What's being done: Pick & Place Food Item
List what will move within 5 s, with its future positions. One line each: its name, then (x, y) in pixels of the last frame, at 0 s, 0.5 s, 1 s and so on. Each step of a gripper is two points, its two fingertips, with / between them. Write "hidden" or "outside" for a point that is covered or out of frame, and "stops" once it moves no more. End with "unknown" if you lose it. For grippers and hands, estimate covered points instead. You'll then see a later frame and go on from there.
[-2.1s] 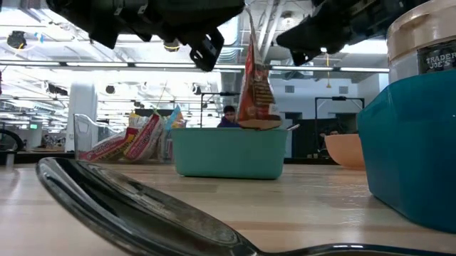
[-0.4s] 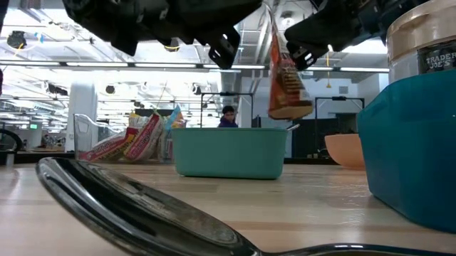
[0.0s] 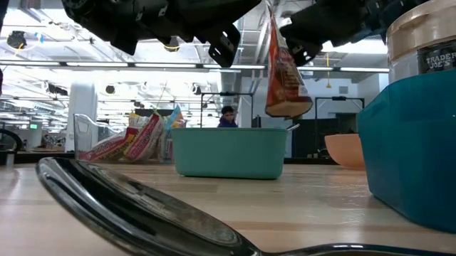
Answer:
red snack pouch: (285, 70) (278, 70) (275, 72) (276, 77) (271, 80) (280, 72) (285, 69) (284, 69) (281, 73) (277, 80) (282, 86)
robot's left gripper: outside outside outside outside (254, 6)/(254, 6) (254, 6)/(254, 6) (254, 6)/(254, 6) (254, 7)/(254, 7) (255, 8)/(254, 7) (263, 23)/(259, 14) (272, 38)/(271, 30)
robot's right gripper: (291, 22)/(282, 32) outside/(271, 17) outside/(264, 8) (269, 18)/(248, 37) (282, 24)/(256, 45) (295, 11)/(268, 32) (294, 23)/(277, 35) (286, 29)/(277, 36) (279, 35)/(279, 35) (281, 38)/(281, 38) (274, 73)/(274, 73)

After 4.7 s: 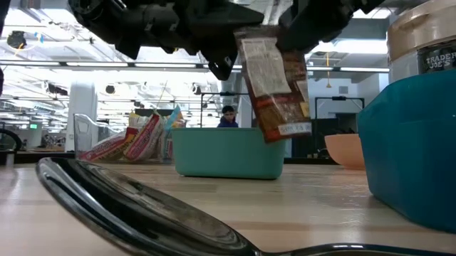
red snack pouch: (276, 82) (285, 88) (294, 94) (305, 81) (327, 45) (373, 16) hidden hidden hidden hidden hidden
robot's left gripper: (266, 30)/(263, 20) (272, 47)/(273, 41) (271, 53)/(272, 48) stops
robot's right gripper: (278, 49)/(278, 49) (276, 75)/(276, 75) (288, 76)/(288, 76) (305, 55)/(305, 55) (327, 19)/(327, 19) outside outside outside stops

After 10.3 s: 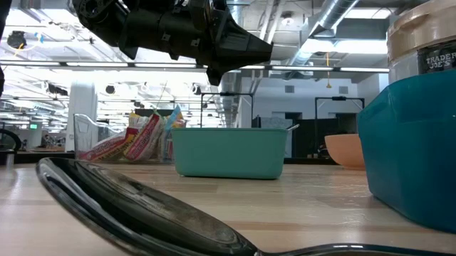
robot's left gripper: (271, 56)/(272, 50) (271, 55)/(272, 50) (270, 55)/(272, 50) (271, 56)/(272, 50) (271, 56)/(272, 50) (271, 55)/(272, 49) (273, 44)/(273, 37) outside outside outside outside
robot's right gripper: outside outside outside outside outside (372, 22)/(372, 22) (362, 43)/(362, 43) (356, 55)/(356, 55) (342, 71)/(342, 71) stops

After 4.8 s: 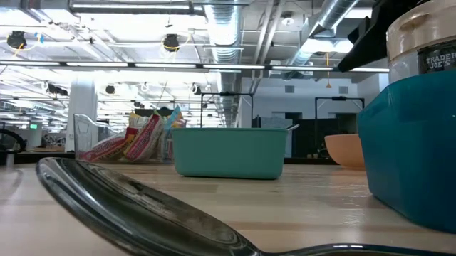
robot's left gripper: outside outside outside outside outside (180, 35)/(180, 35) (141, 91)/(141, 91) (131, 121)/(131, 121) (152, 125)/(152, 125) (152, 125)/(152, 125) (160, 125)/(160, 125)
robot's right gripper: (341, 69)/(341, 69) (334, 72)/(334, 72) (331, 74)/(331, 74) (333, 74)/(333, 74) (324, 30)/(324, 30) outside outside outside outside outside outside

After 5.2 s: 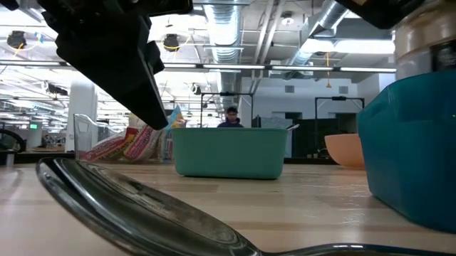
jar with tan lid: (440, 82) (452, 84) hidden hidden (452, 84) (452, 84) (452, 84) hidden hidden hidden hidden
robot's right gripper: outside outside (454, 94)/(454, 94) (336, 13)/(336, 13) (362, 120)/(362, 120) (374, 117)/(374, 117) (376, 120)/(346, 129) (401, 152)/(346, 158) outside/(391, 254) outside/(390, 247) outside/(379, 243)

